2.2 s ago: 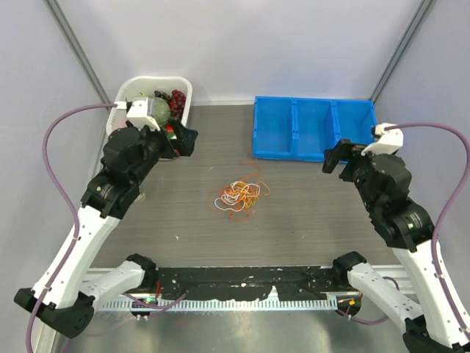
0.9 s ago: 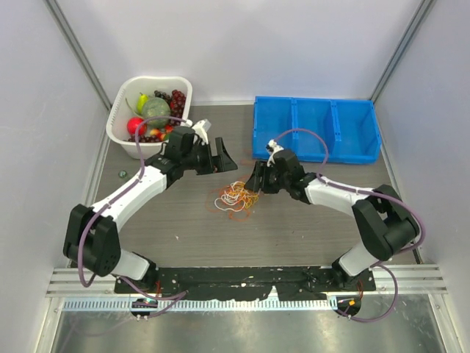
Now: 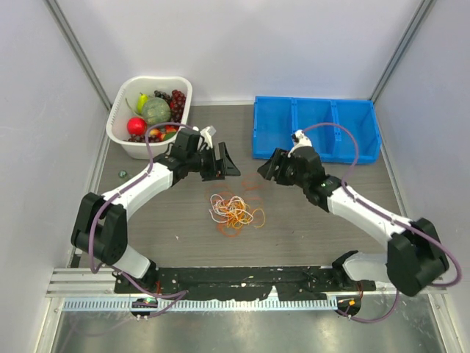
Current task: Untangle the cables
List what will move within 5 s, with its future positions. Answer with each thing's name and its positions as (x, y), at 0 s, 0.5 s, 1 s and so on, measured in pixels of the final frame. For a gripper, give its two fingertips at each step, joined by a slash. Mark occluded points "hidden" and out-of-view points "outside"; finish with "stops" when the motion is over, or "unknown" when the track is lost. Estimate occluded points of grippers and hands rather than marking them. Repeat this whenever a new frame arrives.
orange cable: (236, 199) (236, 199) (249, 193) (263, 187) (282, 171) (307, 148) (305, 153) (304, 157) (307, 159) (309, 162) (312, 168)
white cable: (230, 209) (230, 209) (230, 209) (230, 209) (227, 210) (221, 214) (220, 212) (220, 211) (222, 211) (224, 211) (226, 211)
yellow cable: (240, 215) (240, 215) (240, 215) (240, 215) (237, 216) (231, 219) (230, 217) (230, 217) (232, 216) (234, 215) (236, 214)
white cable: (227, 207) (227, 207) (227, 208) (227, 209) (224, 210) (218, 214) (217, 212) (217, 211) (219, 211) stops
robot's left gripper: (225, 177)/(239, 173) (233, 179)/(245, 175) (240, 188)/(250, 185) (243, 201)/(250, 200) (239, 205)/(245, 204) (231, 207)/(237, 206) (218, 192)/(235, 192) (266, 176)/(282, 190) (283, 177)/(283, 177) (306, 143)/(306, 143) (314, 152)/(315, 152)
robot's right gripper: (258, 171)/(271, 174) (250, 184)/(263, 183) (252, 185)/(252, 185) (281, 162)/(281, 162) (312, 126)/(312, 126) (358, 89)/(358, 89) (363, 94)/(363, 94) (331, 118)/(332, 118) (340, 131)/(340, 131) (317, 164)/(318, 164) (323, 178)/(323, 178)

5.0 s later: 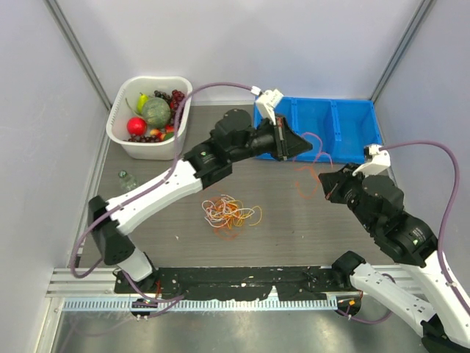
orange cable: (311, 165) (303, 190) (296, 204) (296, 207) (295, 210) (302, 193) (310, 172) (316, 152) (313, 141) (313, 139) (314, 138)
robot's left gripper: (312, 147)/(312, 147) (296, 190)/(304, 190) (253, 162)/(271, 161) (237, 161)/(255, 163) (235, 168)/(251, 172) (230, 165)/(248, 170) (229, 166)/(247, 171) (229, 166)/(247, 171) (229, 166)/(247, 171) (233, 169)/(250, 173) (241, 184)/(253, 184)
robot's right gripper: (321, 175)/(321, 175) (318, 199)/(318, 199) (299, 203)/(300, 203) (284, 207)/(302, 209) (281, 207)/(299, 207) (283, 200)/(294, 201) (292, 188)/(292, 188) (324, 122)/(324, 122) (313, 116)/(324, 119) (273, 162)/(285, 162) (256, 216)/(265, 216)

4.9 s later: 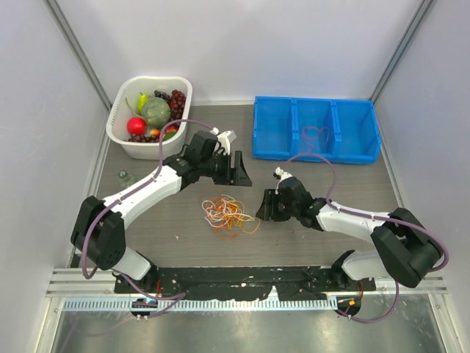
white cable: (226, 211) (226, 212) (226, 213) (225, 215) (227, 214) (247, 202) (273, 184) (275, 191) (280, 183) (321, 158) (340, 167)
orange cable: (222, 213) (222, 214) (222, 215) (222, 217) (223, 219) (227, 222) (253, 210) (267, 211) (268, 211) (242, 205) (236, 207)
yellow cable: (234, 216) (234, 216) (233, 216) (233, 219) (231, 220) (230, 216) (247, 210) (271, 222) (266, 219) (235, 208) (227, 215)
white cable: (222, 210) (222, 211) (222, 212) (221, 214) (220, 216) (224, 218) (255, 197) (273, 206) (275, 209) (244, 201) (240, 206)
robot's left gripper: (239, 183)/(252, 184) (241, 185)/(253, 186) (232, 200)/(241, 198) (233, 206)/(240, 204) (230, 207)/(238, 205) (227, 208)/(235, 206) (213, 201)/(226, 199) (245, 198)/(264, 212) (266, 189)/(279, 199) (229, 186)/(240, 190) (218, 196)/(230, 200)
robot's right gripper: (257, 215)/(267, 215) (255, 211)/(265, 210) (243, 215)/(251, 211) (239, 219)/(245, 216) (240, 216)/(240, 216) (280, 180)/(280, 180) (305, 156)/(305, 156) (280, 160)/(280, 160) (288, 145)/(288, 145) (383, 120)/(383, 120) (418, 116)/(418, 116)

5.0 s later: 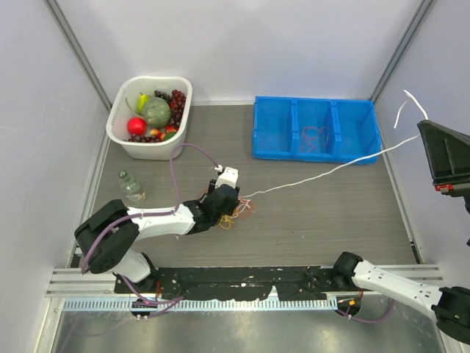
white cable: (339, 167) (352, 159) (352, 149) hidden (320, 151) (298, 179) (277, 206) (272, 215) (271, 216) stops
orange cable: (236, 207) (226, 208) (222, 209) (217, 207) (215, 203) stops
yellow cable: (227, 215) (217, 212) (213, 210) (207, 212) stops
white cable: (240, 206) (232, 206) (228, 205) (225, 207) stops
robot's left gripper: (219, 196)/(231, 199) (211, 194)/(227, 198) (206, 192)/(221, 195) (204, 193)/(222, 196) (220, 157)/(243, 164) (220, 135)/(245, 147) (207, 139)/(233, 153) (196, 139)/(223, 152) stops
robot's right gripper: (417, 116)/(417, 116) (465, 105)/(465, 105) outside outside (341, 85)/(342, 85) (323, 138)/(323, 138) (274, 167)/(274, 167) (271, 194)/(271, 194) (263, 211)/(273, 208) (250, 217)/(266, 211) (254, 212)/(262, 210)

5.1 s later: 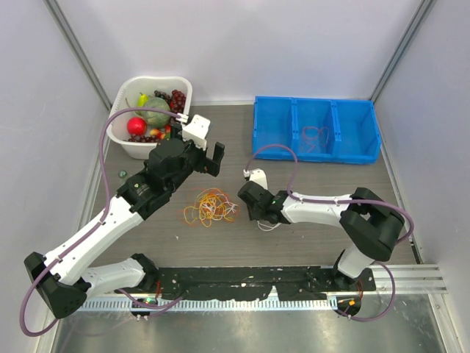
white cable: (268, 218) (269, 214) (275, 159) (276, 137) (271, 139) stops
orange cable: (215, 203) (215, 203) (215, 203) (215, 203) (215, 203) (215, 203) (215, 203) (217, 204) (231, 190) (262, 160) (300, 141)
yellow cable: (206, 209) (206, 209) (206, 209) (206, 209) (206, 209) (206, 209) (206, 209) (206, 211) (205, 211) (202, 213) (197, 216)
robot's left gripper: (196, 138)/(223, 151) (195, 138)/(223, 151) (194, 138)/(222, 151) (193, 137)/(221, 150) (194, 138)/(222, 150) (196, 158)/(222, 163) (198, 198)/(216, 198) (209, 197)/(224, 197) (215, 198)/(228, 196) (209, 200)/(223, 198) (204, 202)/(219, 201)
robot's right gripper: (253, 212)/(260, 210) (257, 196)/(257, 196) (276, 120)/(277, 120) (271, 106)/(272, 106) (263, 128)/(277, 129) (230, 195)/(241, 191) (227, 200)/(235, 196) (230, 198)/(230, 198) (243, 181)/(244, 181) (311, 114)/(311, 114) (344, 100)/(345, 100)

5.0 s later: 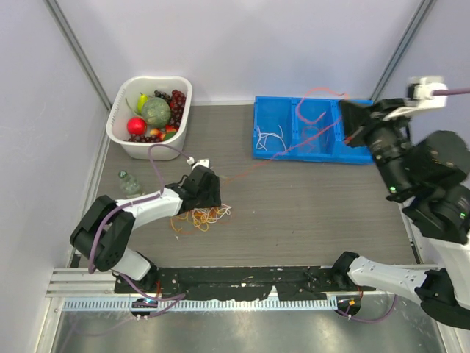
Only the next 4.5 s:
orange cable: (297, 141) (328, 145) (301, 157) (305, 166) (340, 170) (368, 181) (358, 173) (366, 171) (418, 176) (353, 158)
robot's left gripper: (204, 202)/(219, 201) (202, 201)/(218, 201) (203, 194)/(224, 196) (220, 186)/(236, 188) (218, 205)/(220, 205) (217, 203)/(226, 205) (252, 198)/(262, 204) (250, 208)/(260, 214) (233, 202)/(237, 202) (223, 191)/(236, 193)
robot's right gripper: (343, 100)/(343, 100) (389, 106)/(389, 106) (331, 126)/(332, 126) (332, 146)/(333, 146) (416, 124)/(417, 124) (440, 132)/(440, 132) (407, 126)/(407, 126) (421, 125)/(421, 125) outside (380, 116)/(380, 116)

